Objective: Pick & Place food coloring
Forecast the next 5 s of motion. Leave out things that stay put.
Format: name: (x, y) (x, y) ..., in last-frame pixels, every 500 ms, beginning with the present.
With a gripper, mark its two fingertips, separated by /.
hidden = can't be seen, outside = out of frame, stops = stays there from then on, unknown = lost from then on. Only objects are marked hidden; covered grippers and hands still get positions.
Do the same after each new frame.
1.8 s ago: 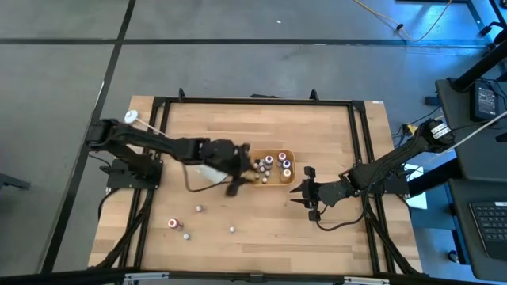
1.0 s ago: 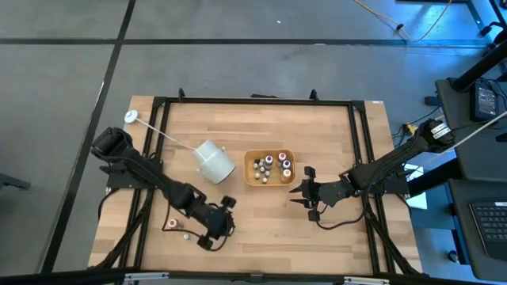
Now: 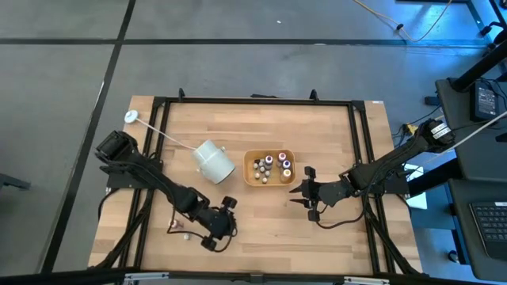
robot's left gripper: (236, 227)/(233, 234) (235, 226)/(233, 231) (248, 219)/(247, 222) (260, 164)/(261, 167) (258, 155)/(259, 157) (251, 155)/(253, 157) (253, 154)/(255, 158) (253, 153)/(255, 157) (242, 190)/(241, 195) (202, 198)/(204, 203) (198, 197)/(202, 206)

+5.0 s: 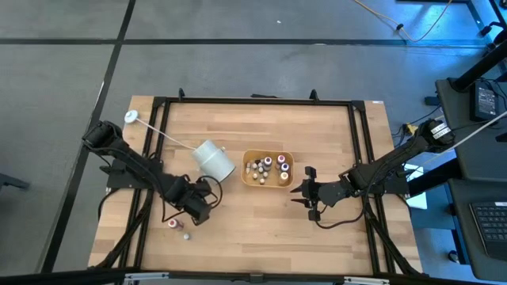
robot's left gripper: (198, 197)/(202, 206) (198, 203)/(202, 211) (203, 204)/(204, 209) (203, 208)/(203, 208) (202, 206)/(203, 208) (196, 211)/(198, 220) (193, 210)/(195, 219) (193, 212)/(194, 217) (203, 214)/(204, 217) (251, 186)/(251, 189) (261, 177)/(261, 179)

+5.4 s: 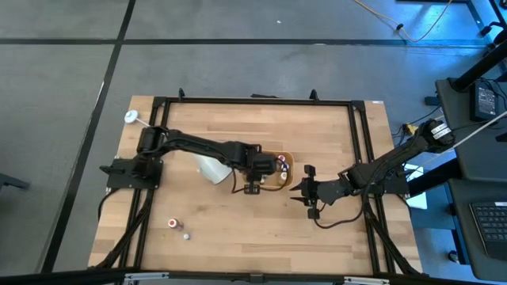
robot's left gripper: (260, 171)/(260, 174) (260, 172)/(259, 175) (259, 173)/(259, 176) (259, 172)/(259, 176) (255, 163)/(255, 169) (232, 190)/(232, 196) (207, 219)/(208, 229) (188, 242)/(189, 255) (189, 239)/(189, 252) (192, 233)/(193, 246) (195, 232)/(196, 245)

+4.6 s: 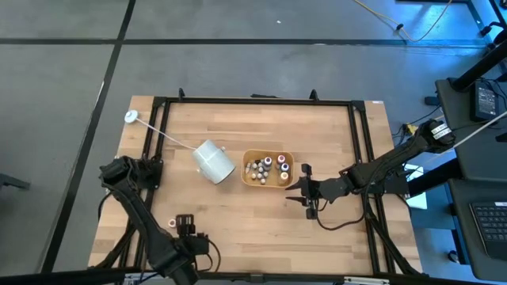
robot's left gripper: (194, 233)/(194, 246) (197, 233)/(197, 246) (193, 229)/(194, 241) (190, 232)/(188, 244) (191, 233)/(190, 245) (191, 232)/(189, 244) (189, 232)/(188, 243) (188, 236)/(187, 242) (192, 235)/(192, 239) (234, 204)/(234, 208) (255, 174)/(255, 178)

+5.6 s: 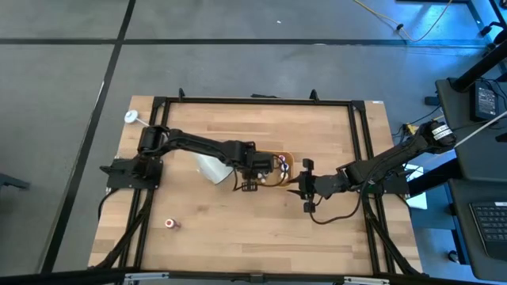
robot's left gripper: (254, 168)/(254, 171) (254, 169)/(254, 172) (255, 168)/(254, 172) (255, 171)/(254, 175) (255, 171)/(254, 175) (253, 170)/(253, 175) (245, 169)/(245, 175) (228, 201)/(229, 208) (186, 211)/(196, 224) (191, 232)/(198, 248) (180, 216)/(189, 229)

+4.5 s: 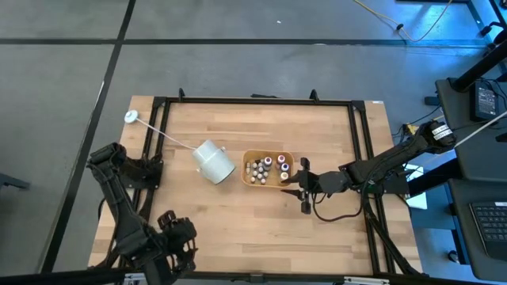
robot's left gripper: (191, 232)/(198, 248) (180, 216)/(189, 229) (166, 214)/(177, 225) (165, 217)/(176, 227) (169, 221)/(176, 228) (190, 218)/(193, 223) (246, 203)/(246, 209) (263, 199)/(263, 205) (262, 201)/(261, 207) (258, 200)/(256, 207) (258, 199)/(255, 207)
robot's right gripper: (281, 190)/(281, 182) (280, 189)/(281, 181) (279, 184)/(280, 176) (279, 183)/(280, 176) (279, 183)/(280, 176) (279, 183)/(280, 176) (296, 194)/(295, 187) (301, 199)/(301, 191) (299, 201)/(299, 194) stops

